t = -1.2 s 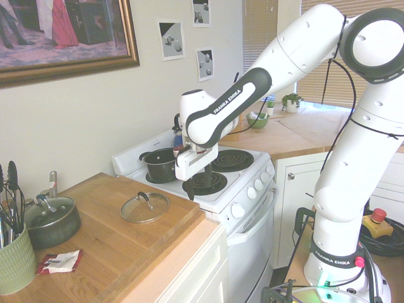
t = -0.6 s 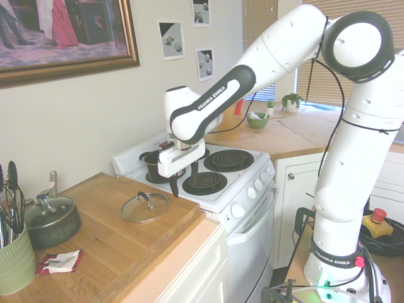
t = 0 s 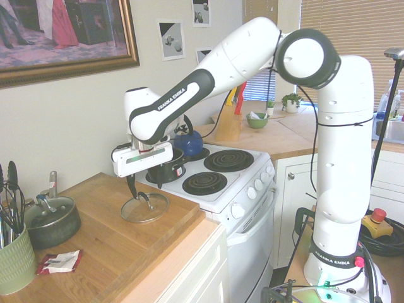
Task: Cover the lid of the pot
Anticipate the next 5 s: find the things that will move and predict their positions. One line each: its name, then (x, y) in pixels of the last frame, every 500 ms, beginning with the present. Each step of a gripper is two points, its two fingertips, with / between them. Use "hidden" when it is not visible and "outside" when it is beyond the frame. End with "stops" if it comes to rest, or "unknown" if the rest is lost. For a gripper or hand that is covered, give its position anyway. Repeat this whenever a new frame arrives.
glass lid with black handle: (145, 207) (145, 207) (145, 207) (145, 206) (146, 206) (150, 193) (162, 158) (164, 148) (163, 146) (161, 147) (162, 151)
robot gripper: (136, 199)/(160, 189) (132, 203)/(154, 194) (134, 205)/(153, 196) (137, 204)/(148, 199) (139, 202)/(146, 198) (144, 189)/(150, 186) (157, 153)/(163, 151) (159, 143)/(164, 141) (158, 141)/(162, 139) (156, 142)/(160, 140) (156, 146)/(161, 144)

